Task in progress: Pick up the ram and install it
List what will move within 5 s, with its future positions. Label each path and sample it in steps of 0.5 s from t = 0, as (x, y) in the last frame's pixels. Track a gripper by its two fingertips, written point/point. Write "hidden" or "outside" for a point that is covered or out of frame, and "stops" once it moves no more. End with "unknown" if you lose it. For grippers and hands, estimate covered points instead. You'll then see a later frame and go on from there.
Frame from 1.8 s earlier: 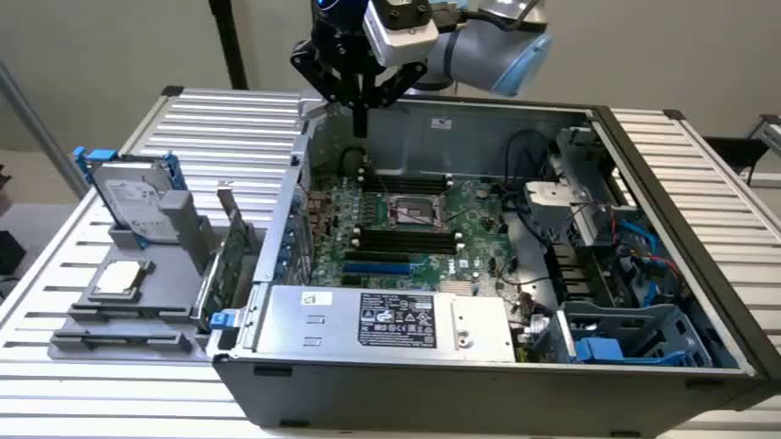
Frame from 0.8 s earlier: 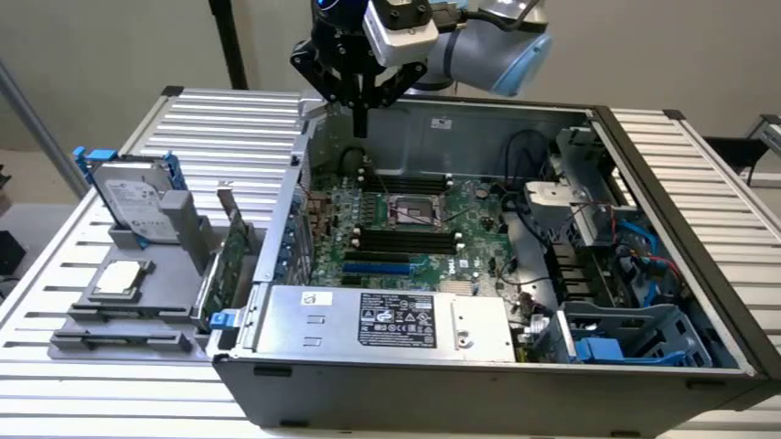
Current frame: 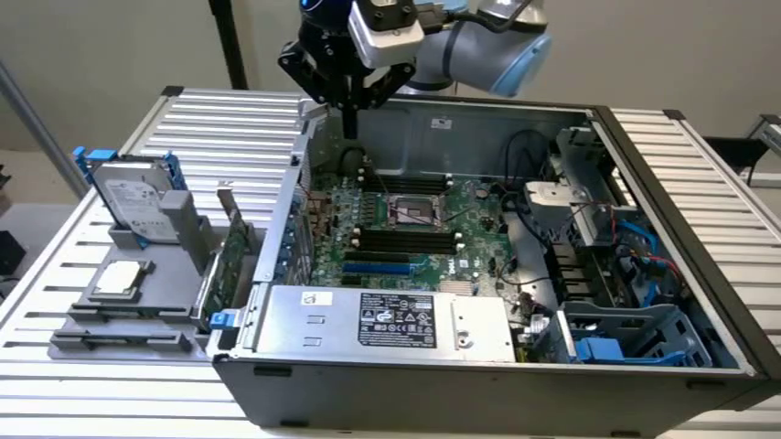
gripper: (350, 133)/(350, 133) (329, 136)/(329, 136) (307, 139)/(307, 139) (285, 143)/(284, 143) (261, 148)/(261, 148) (241, 154)/(241, 154) (223, 162)/(223, 162) (204, 169)/(203, 168) (183, 174)/(183, 174) (162, 180)/(161, 180) (139, 186)/(138, 186)

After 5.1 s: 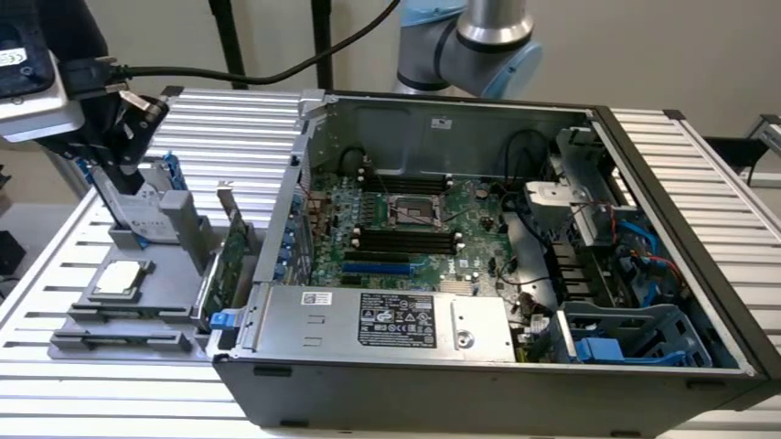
gripper: (134, 187)/(133, 187) (112, 192)/(111, 192) (99, 199)/(99, 199) (89, 207)/(88, 207) (78, 213)/(78, 213) (66, 219)/(66, 219) (60, 222)/(59, 222) stops

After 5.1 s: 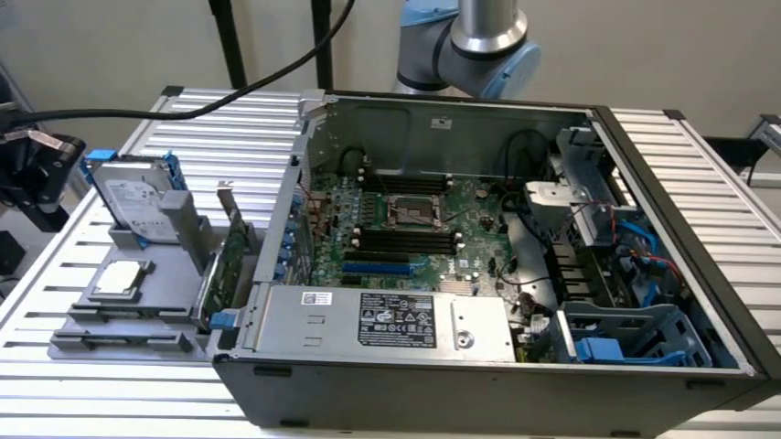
gripper: (60, 223)/(59, 223) (60, 224)/(59, 224) (60, 225)/(59, 225) (60, 227)/(60, 227) (61, 228)/(60, 229) (61, 230)/(61, 230) (62, 232)/(61, 232) (62, 234)/(62, 234) stops

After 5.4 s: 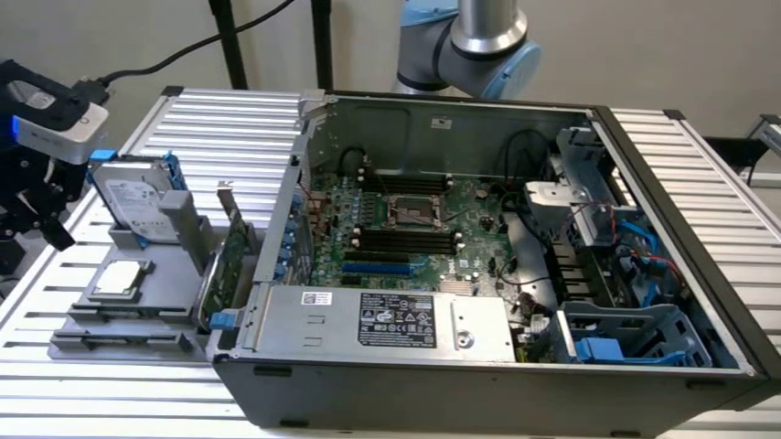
gripper: (64, 241)/(64, 242) (65, 244)/(65, 244) (66, 246)/(66, 247) (67, 249)/(67, 249) (68, 252)/(68, 252) (70, 255)/(70, 256) (72, 259)/(72, 260) (74, 266)/(73, 266) (76, 274)/(76, 274) (83, 280)/(83, 280) (90, 280)/(84, 291)

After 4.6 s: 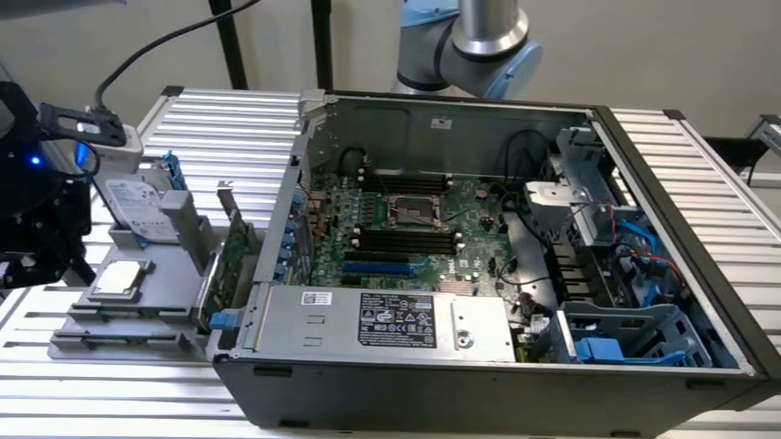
gripper: (84, 281)/(84, 281) (91, 278)/(83, 294) (97, 280)/(84, 303) (101, 285)/(89, 308) (104, 291)/(92, 313) (107, 297)/(96, 320) (110, 304)/(98, 326) (113, 309)/(102, 332) (116, 314)/(105, 336) (116, 318)/(106, 340) (115, 322)/(105, 344)

